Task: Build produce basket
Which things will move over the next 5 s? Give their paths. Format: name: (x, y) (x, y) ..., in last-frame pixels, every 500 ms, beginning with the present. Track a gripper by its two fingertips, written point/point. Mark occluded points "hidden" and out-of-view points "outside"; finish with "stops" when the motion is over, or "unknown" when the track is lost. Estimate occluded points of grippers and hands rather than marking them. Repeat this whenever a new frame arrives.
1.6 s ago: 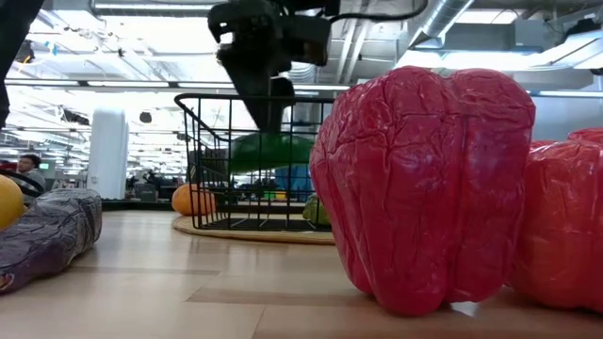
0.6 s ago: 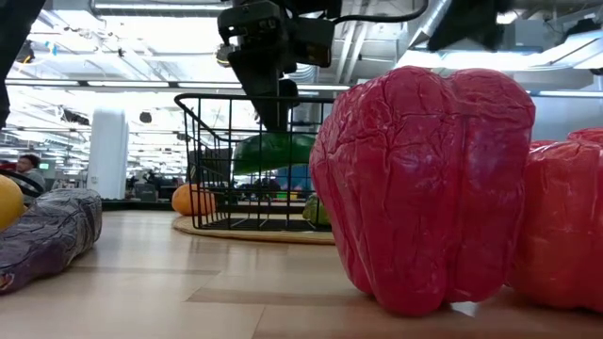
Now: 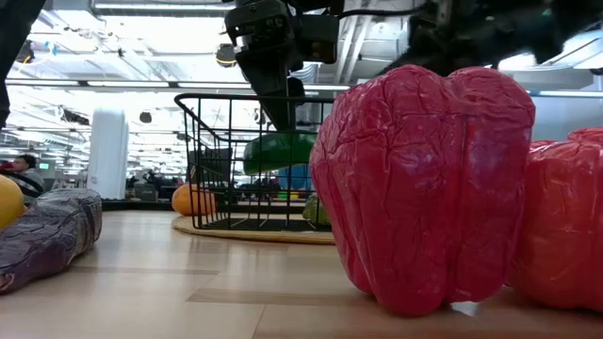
green cucumber: (285, 153) (305, 123) (326, 94) hidden hidden hidden hidden hidden hidden hidden hidden
black wire basket: (279, 162) (270, 161) (262, 160) stops
light green bumpy vegetable: (326, 210) (317, 210) (308, 209) stops
robot's left gripper: (292, 144)/(283, 128) (295, 143)/(287, 127) (325, 81)/(322, 58) (335, 69)/(335, 47) (333, 77)/(333, 55) (321, 118)/(314, 105) (311, 112)/(304, 103) (255, 73)/(252, 68) (185, 19)/(197, 12) (155, 58)/(170, 53) (161, 58)/(177, 52)
robot's right gripper: (369, 96)/(369, 96) (340, 132)/(340, 132) (357, 74)/(357, 74) (360, 74)/(360, 74) (367, 99)/(367, 99) outside outside (493, 71)/(493, 71) (505, 81)/(505, 82) (510, 90)/(511, 92) (542, 123)/(555, 130)

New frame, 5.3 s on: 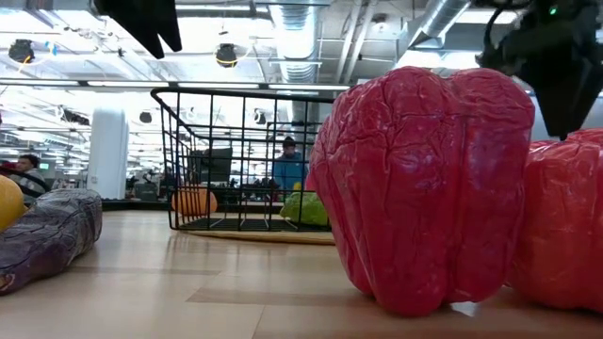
purple grape bunch: hidden hidden hidden (528, 140) (437, 44) (345, 52) (291, 109) (278, 128) (271, 136) (264, 143) (268, 172)
robot's right gripper: (558, 155)/(571, 156) (533, 196)/(545, 193) (542, 223)/(551, 222) (514, 147)/(515, 147) (451, 36)/(451, 36) (346, 46)/(346, 46) (302, 117)/(302, 117) (286, 138)/(286, 138) (275, 133)/(275, 133) (268, 130)/(268, 130) (272, 182)/(272, 182)

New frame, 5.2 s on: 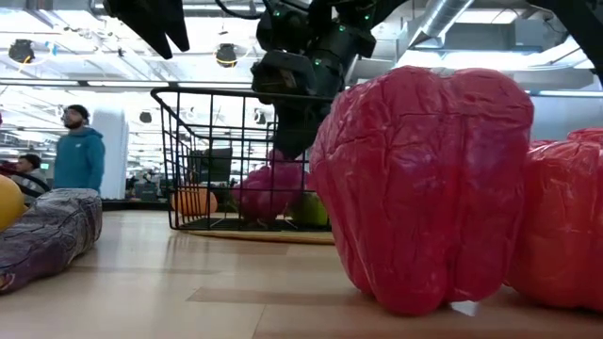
robot's left gripper: (170, 58)/(185, 52) (170, 58)/(184, 52) (172, 58)/(185, 51) (171, 59)/(180, 52) (166, 60)/(179, 53) (157, 17)/outside (55, 43)/(77, 16) outside outside outside outside
robot's right gripper: (272, 181)/(272, 181) (268, 167)/(276, 176) (357, 102)/(363, 117) (426, 66)/(431, 82) (415, 15)/(425, 30) outside/(441, 9) outside/(436, 13) (427, 14)/(429, 25) stops

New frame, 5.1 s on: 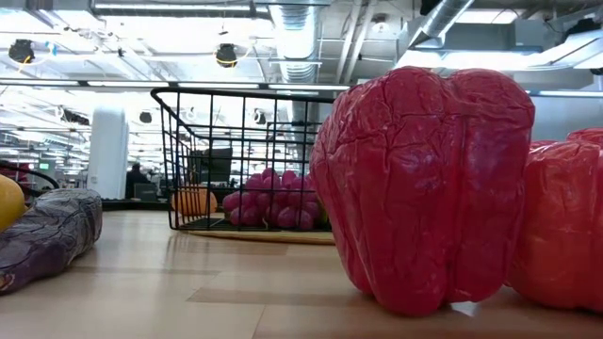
orange carrot: hidden (5, 26) (197, 20) (268, 60) (265, 95) (258, 121) (252, 146) (256, 149) (263, 145) (265, 144) (278, 136)
robot's left gripper: outside outside (209, 32)/(210, 32) (269, 76)/(270, 76) (253, 118)/(253, 117) (245, 151)/(245, 150) (234, 165)/(234, 164) (251, 157)/(251, 155) (251, 159)/(251, 157) (255, 160)/(256, 158) (266, 152)/(266, 148)
robot's right gripper: (425, 16)/(424, 27) (425, 17)/(424, 26) (423, 20)/(424, 27) (424, 29)/(424, 29) (421, 35)/(422, 36) (421, 35)/(421, 36) (417, 34)/(417, 34) stops

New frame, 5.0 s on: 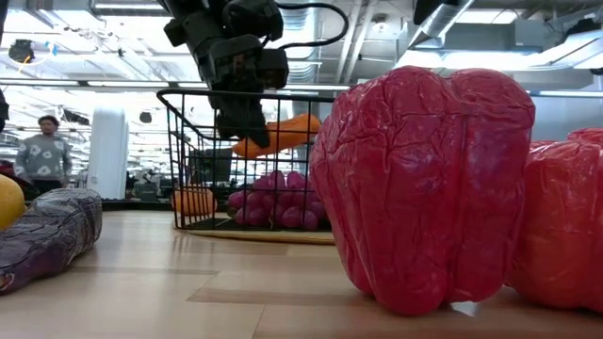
black wire basket: (267, 160) (267, 160) (267, 160) (288, 147) (295, 152) (296, 156) (296, 156) (296, 156) (295, 156) (288, 156) (285, 155)
purple grape bunch: (279, 201) (279, 201) (279, 201) (290, 194) (297, 198) (299, 202) (299, 202) (299, 202) (298, 202) (293, 200) (290, 200)
orange carrot: (278, 136) (277, 157) (277, 161) (250, 198) (243, 208) (243, 209) (243, 209) (243, 209) (242, 209) (235, 209) (230, 209)
robot's left gripper: (266, 152)/(266, 148) (266, 155)/(266, 151) (264, 158)/(264, 157) (271, 177)/(273, 174) (304, 131)/(307, 125) (270, 95)/(270, 95) (170, 65)/(170, 65) (99, 81)/(99, 81) stops
robot's right gripper: (416, 34)/(416, 34) (416, 34)/(416, 34) (414, 33)/(415, 34) (414, 33)/(414, 34) (414, 33)/(414, 33) (416, 38)/(416, 38) (408, 61)/(410, 64) (391, 91)/(397, 96) (394, 131)/(401, 132) (402, 154)/(411, 156) (404, 127)/(412, 133)

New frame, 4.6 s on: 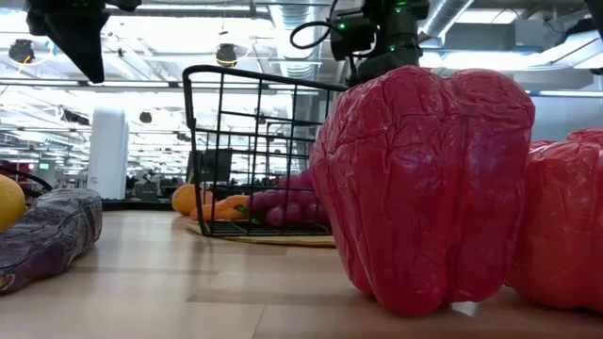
purple grape bunch: (290, 200) (290, 200) (295, 201) (300, 203) stops
orange carrot: (230, 209) (230, 209) (235, 209) (240, 209) stops
robot's left gripper: (100, 83)/(100, 83) (101, 83)/(101, 83) (102, 83)/(102, 83) (106, 82)/(106, 82) (117, 86)/(117, 86) (126, 84)/(123, 82) (151, 109)/(148, 108) (182, 108)/(190, 109) (176, 130)/(193, 129) (180, 129)/(195, 129) (173, 179)/(190, 184)
robot's right gripper: (402, 154)/(410, 157) (390, 125)/(398, 132) (378, 147)/(386, 153) (386, 151)/(394, 156) (365, 121)/(373, 129) (378, 22)/(381, 43) outside/(384, 6) (384, 2)/(386, 26) (397, 6)/(399, 29) stops

